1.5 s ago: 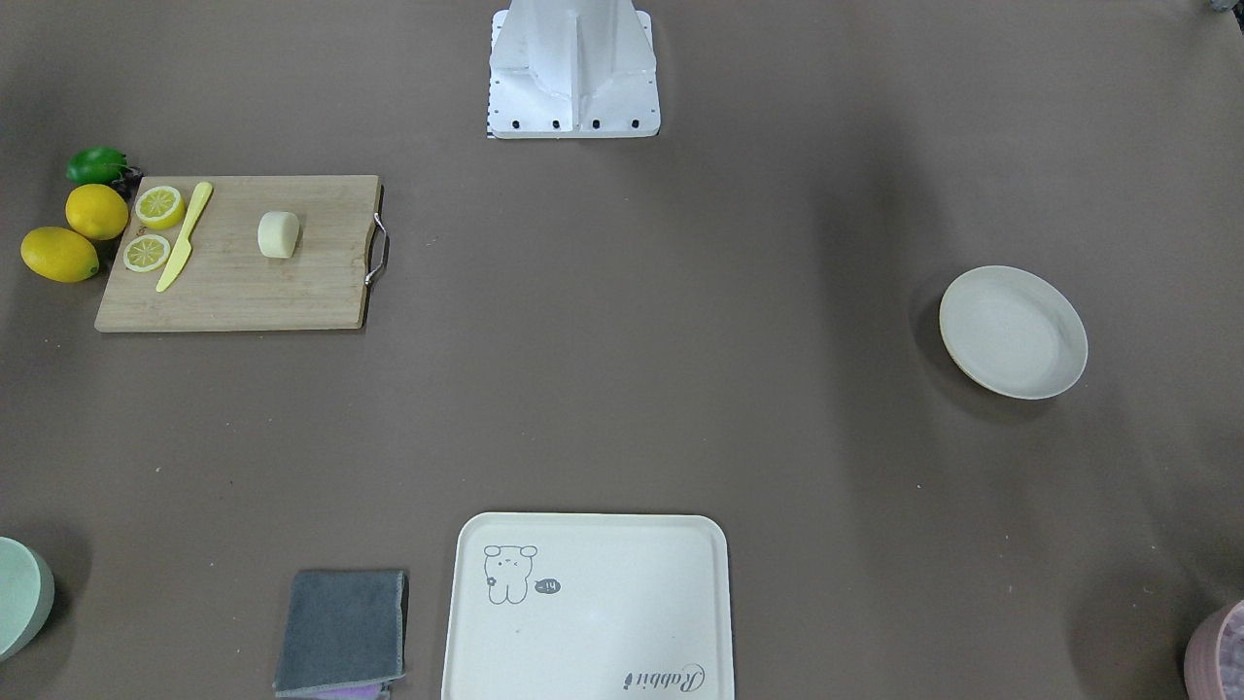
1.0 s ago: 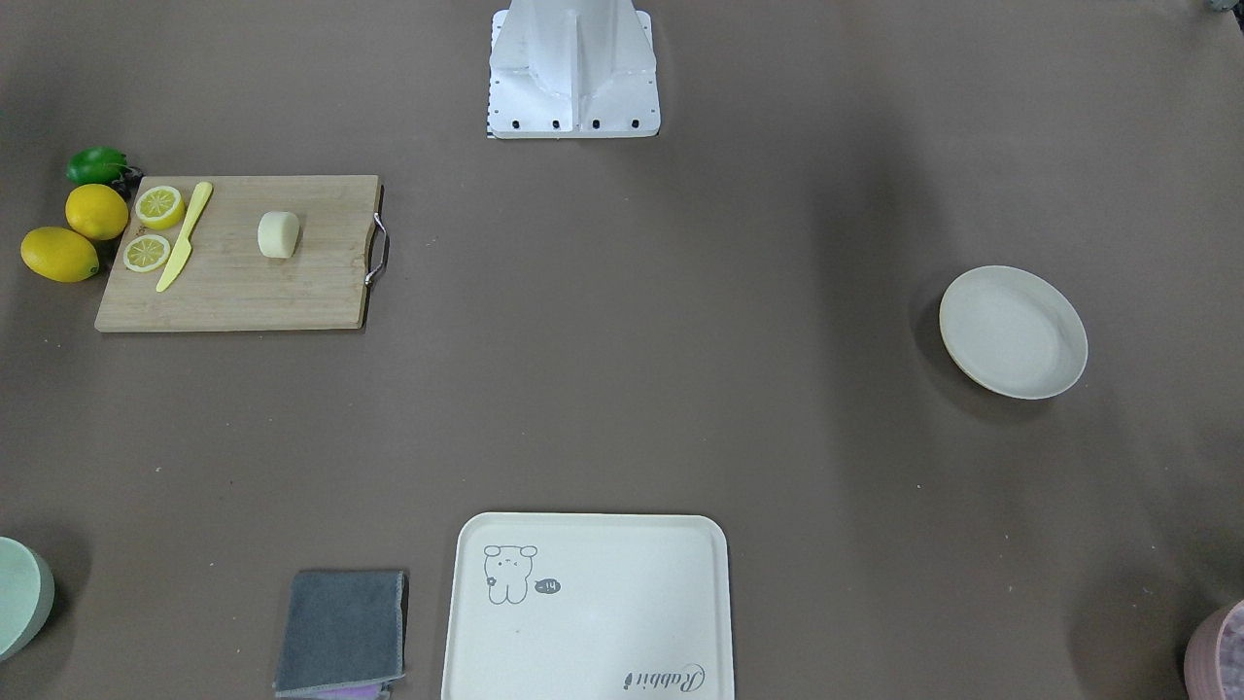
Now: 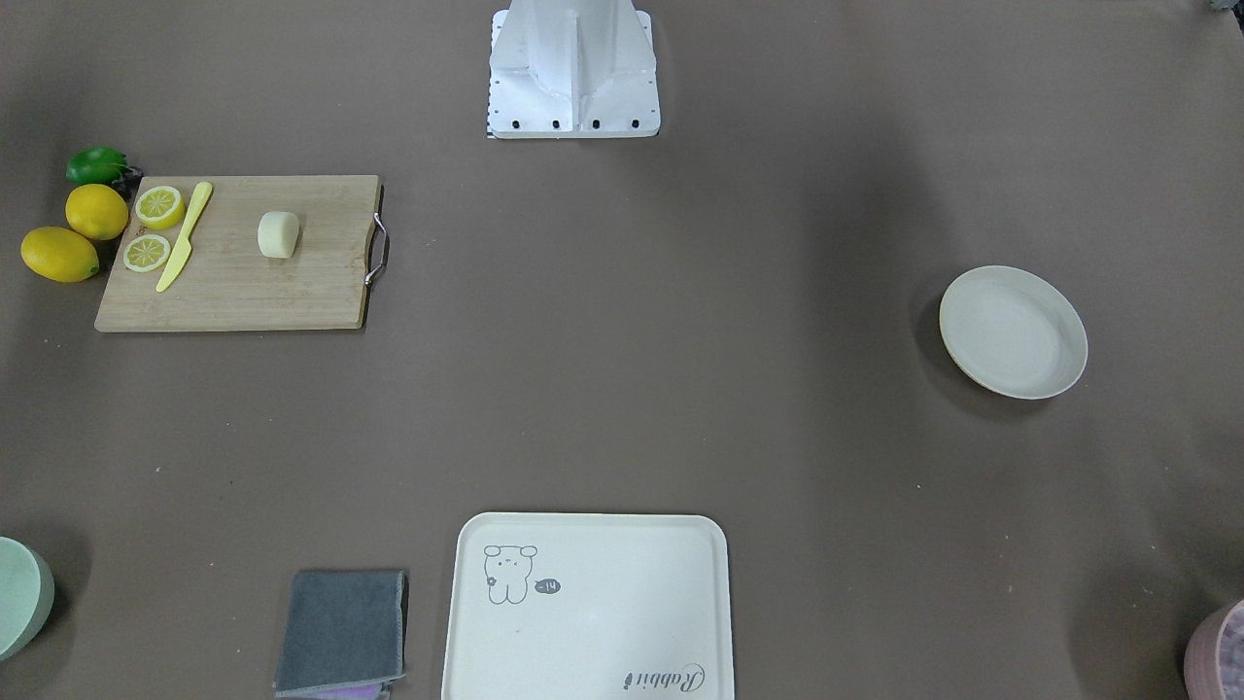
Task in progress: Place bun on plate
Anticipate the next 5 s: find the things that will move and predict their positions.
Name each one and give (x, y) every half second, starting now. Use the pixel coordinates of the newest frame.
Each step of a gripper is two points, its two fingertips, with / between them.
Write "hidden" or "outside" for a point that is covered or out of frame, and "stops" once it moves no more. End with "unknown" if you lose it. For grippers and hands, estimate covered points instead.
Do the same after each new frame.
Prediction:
robot's left gripper: outside outside outside outside outside outside/(1188, 290) (1200, 312)/(1130, 294) (1134, 325)/(1073, 309) (1115, 334)/(1059, 320) (1106, 334)/(1059, 323) (1091, 334)/(1058, 327)
robot's right gripper: outside outside outside outside outside outside outside (4, 273)/outside stops

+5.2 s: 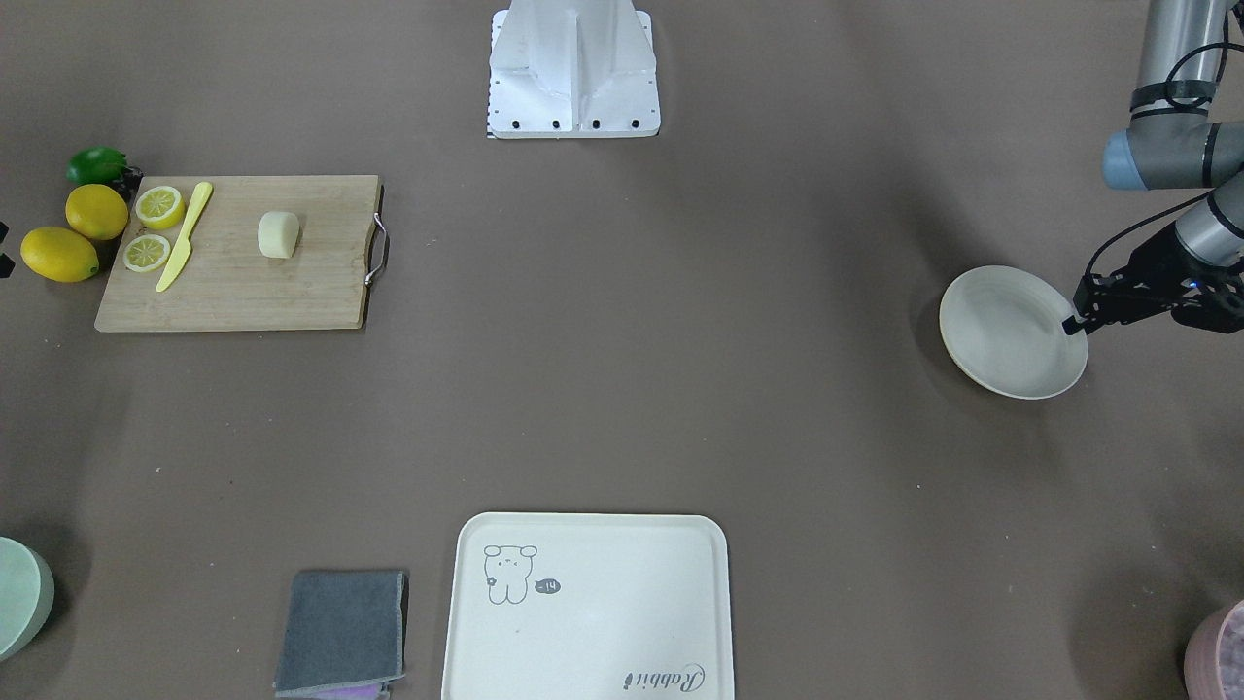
round white plate: (1013, 332) (956, 330) (892, 327) (754, 303) (648, 286) (577, 275) stops
robot's left gripper: (1079, 334)/(1062, 330) (1046, 332)/(1044, 331) (958, 327)/(957, 326) (811, 304)/(809, 304) (682, 283)/(680, 282) (645, 272)/(643, 271) (645, 272)/(641, 271) (670, 271)/(630, 266) (787, 284)/(725, 277) (947, 302)/(882, 290) (1044, 312)/(975, 298)
robot's right gripper: (5, 273)/outside (4, 272)/outside (3, 272)/outside (1, 270)/outside (1, 270)/outside (1, 269)/outside (0, 269)/outside (5, 266)/outside (71, 252)/outside (168, 240)/(97, 239) (275, 235)/(210, 231)

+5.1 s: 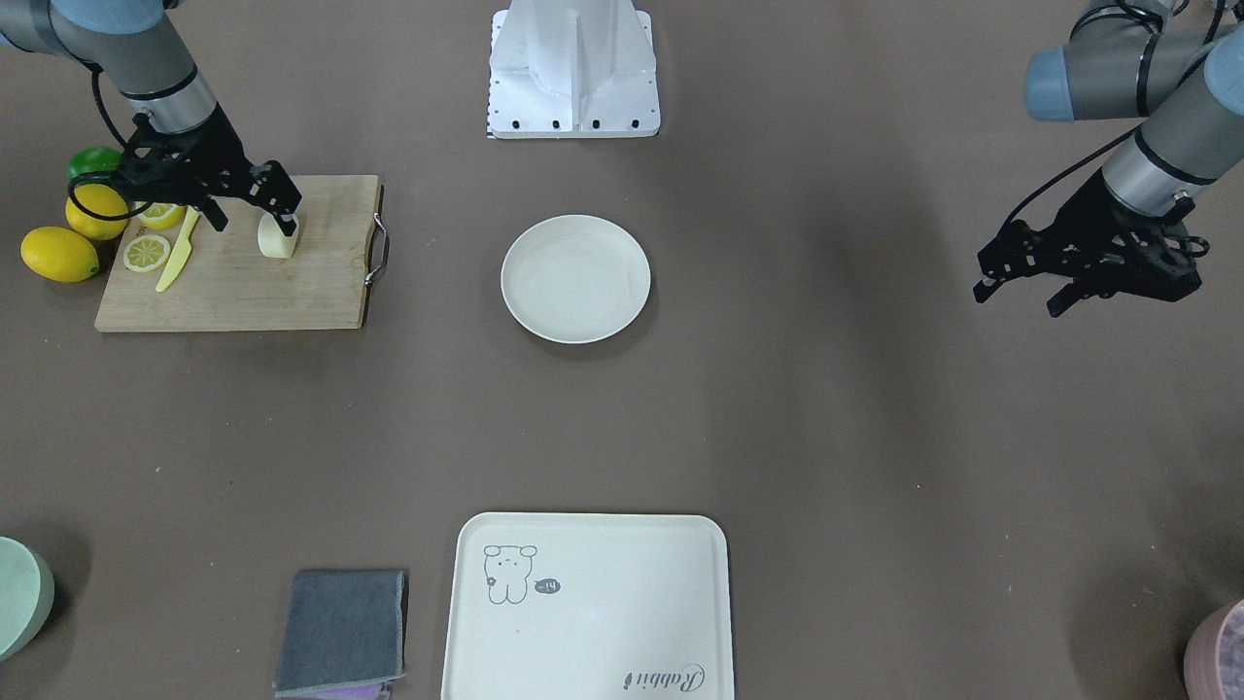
pale steamed bun: (278, 235) (278, 235) (317, 239) (379, 246) (442, 252) (489, 252) (535, 251) (562, 255) (563, 265) stops
robot's left gripper: (1047, 312)/(977, 299) (1049, 312)/(980, 298) (1049, 312)/(979, 298) (1048, 312)/(979, 298) (1084, 316)/(1015, 305) outside/(1181, 304) outside/(1239, 292) outside/(1240, 289) outside/(1241, 289) outside outside
robot's right gripper: (288, 234)/(224, 230) (308, 237)/(254, 233) (295, 239)/(266, 238) (315, 249)/(308, 249) (443, 254)/(437, 253) (545, 259)/(539, 258) (567, 257)/(558, 256) (597, 259)/(553, 251) (614, 258)/(549, 247) (560, 297)/(490, 284) (387, 343)/(306, 334)

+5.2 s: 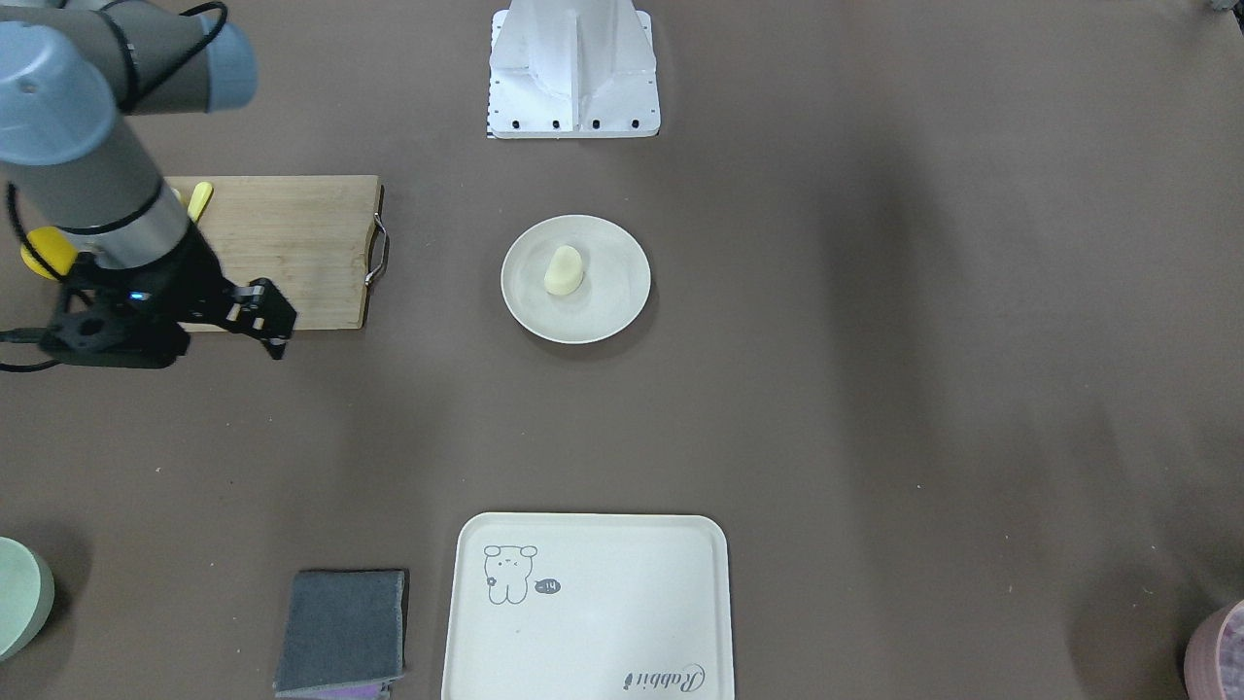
robot's right gripper: (279, 352)/(191, 348) outside outside outside outside outside outside outside stops

